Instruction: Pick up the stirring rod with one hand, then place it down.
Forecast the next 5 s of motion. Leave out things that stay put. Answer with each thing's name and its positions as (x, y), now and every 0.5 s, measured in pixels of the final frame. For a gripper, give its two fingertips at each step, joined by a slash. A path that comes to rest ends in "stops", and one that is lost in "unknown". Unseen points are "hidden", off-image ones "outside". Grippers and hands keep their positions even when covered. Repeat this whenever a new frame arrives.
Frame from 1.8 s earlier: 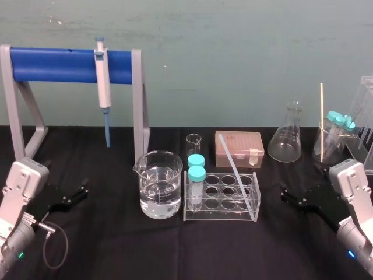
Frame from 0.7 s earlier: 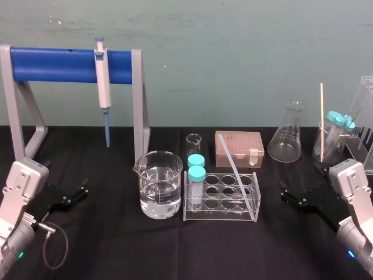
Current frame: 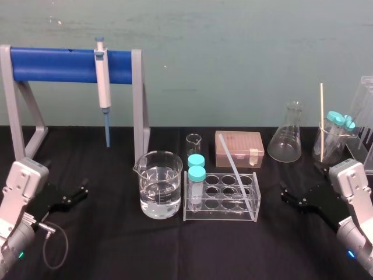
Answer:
translucent white stirring rod: (237, 177) (237, 177) (237, 177) (237, 177) (237, 177) (237, 177) (237, 177) (237, 177) (237, 177) (238, 176) (239, 164)
robot's right gripper: (280, 180)/(311, 164) (280, 177)/(312, 159) (267, 164)/(295, 143) (247, 159)/(273, 138) (235, 152)/(258, 133) (220, 152)/(239, 136) (214, 157)/(231, 143) (214, 157)/(232, 143) (215, 155)/(230, 144) (220, 152)/(226, 147) (224, 151)/(226, 150)

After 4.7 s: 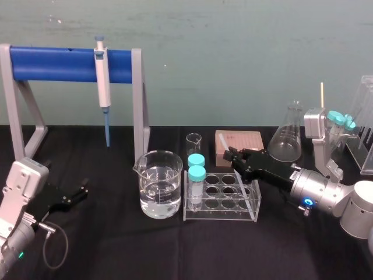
translucent white stirring rod: (238, 176) (240, 156) (242, 137) (245, 117) (259, 120) (262, 124) stops
robot's right gripper: (223, 151)/(226, 149) (224, 151)/(226, 150) (227, 128)/(229, 127) (236, 93)/(239, 91) (256, 96)/(258, 94) (259, 100)/(262, 98) stops

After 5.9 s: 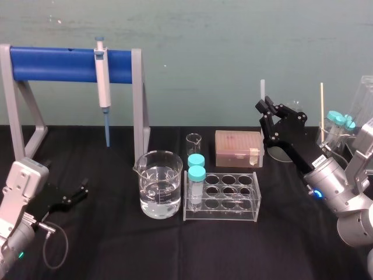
translucent white stirring rod: (262, 124) (262, 124) (262, 124) (261, 125) (257, 130) (253, 135) (248, 143) (246, 147) (245, 153) (243, 159) (242, 165)
robot's right gripper: (259, 99)/(261, 98) (259, 99)/(261, 98) (259, 99)/(261, 98) (259, 99)/(261, 98) (256, 101)/(258, 99) (248, 111)/(250, 109) (243, 119)/(246, 117) (241, 123)/(243, 121) (240, 129)/(242, 128) (238, 134)/(239, 133) (236, 140)/(238, 139)

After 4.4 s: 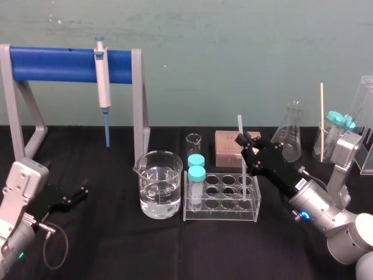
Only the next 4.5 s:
translucent white stirring rod: (243, 158) (242, 164) (242, 167) (240, 167) (239, 169) (239, 172) (239, 174) stops
robot's right gripper: (238, 133)/(240, 132) (236, 139)/(238, 138) (236, 141)/(238, 140) (236, 142)/(238, 140) (229, 143)/(240, 136) (225, 146)/(245, 133) (228, 138)/(251, 122) (273, 114)/(303, 106) (281, 139)/(310, 138) (282, 140)/(311, 140)

